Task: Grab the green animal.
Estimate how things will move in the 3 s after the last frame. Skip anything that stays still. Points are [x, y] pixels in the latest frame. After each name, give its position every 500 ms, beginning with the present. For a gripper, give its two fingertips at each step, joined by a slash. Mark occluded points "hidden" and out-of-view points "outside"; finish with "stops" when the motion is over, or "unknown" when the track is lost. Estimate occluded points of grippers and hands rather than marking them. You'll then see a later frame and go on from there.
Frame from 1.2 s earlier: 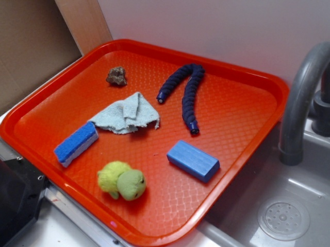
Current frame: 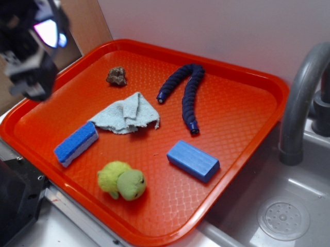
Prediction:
green plush turtle: [122, 181] [122, 181] [122, 181] [121, 182] [113, 170] [90, 129] [72, 84]
robot's right gripper: [65, 42]/[54, 78] [128, 104]/[99, 144] [129, 154]/[97, 189] [140, 169]/[113, 206] [131, 169]/[118, 196] [104, 120]/[109, 145] [62, 27]/[83, 34]

